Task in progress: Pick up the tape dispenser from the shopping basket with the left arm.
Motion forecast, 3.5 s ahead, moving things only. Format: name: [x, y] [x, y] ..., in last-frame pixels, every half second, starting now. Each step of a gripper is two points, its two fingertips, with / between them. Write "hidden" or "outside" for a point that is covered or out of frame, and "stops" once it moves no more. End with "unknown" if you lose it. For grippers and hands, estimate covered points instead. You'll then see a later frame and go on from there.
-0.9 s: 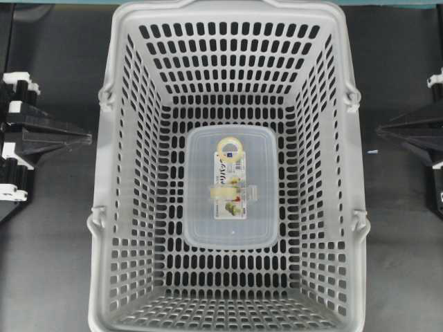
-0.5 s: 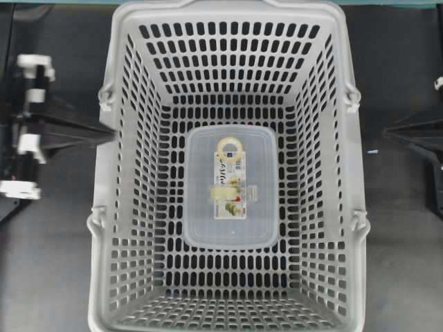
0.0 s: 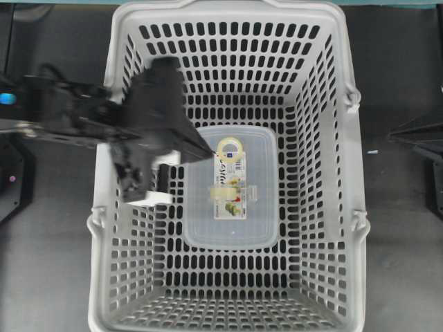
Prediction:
clear tape dispenser with yellowish tape: [233, 193] [233, 193] [233, 193] [233, 193] [234, 191] [237, 182] [240, 172] [242, 167]
left gripper: [213, 153]/[213, 156] [224, 160]/[224, 173] [224, 169]/[224, 184] [224, 177]/[224, 194] [224, 182]/[224, 201] [227, 173]/[227, 190] [229, 165]/[229, 180] [230, 160]/[230, 174]
right gripper: [388, 133]/[388, 138] [385, 113]/[390, 158] [386, 114]/[392, 158] [388, 114]/[394, 159] [389, 114]/[396, 159] [391, 114]/[397, 159] stops

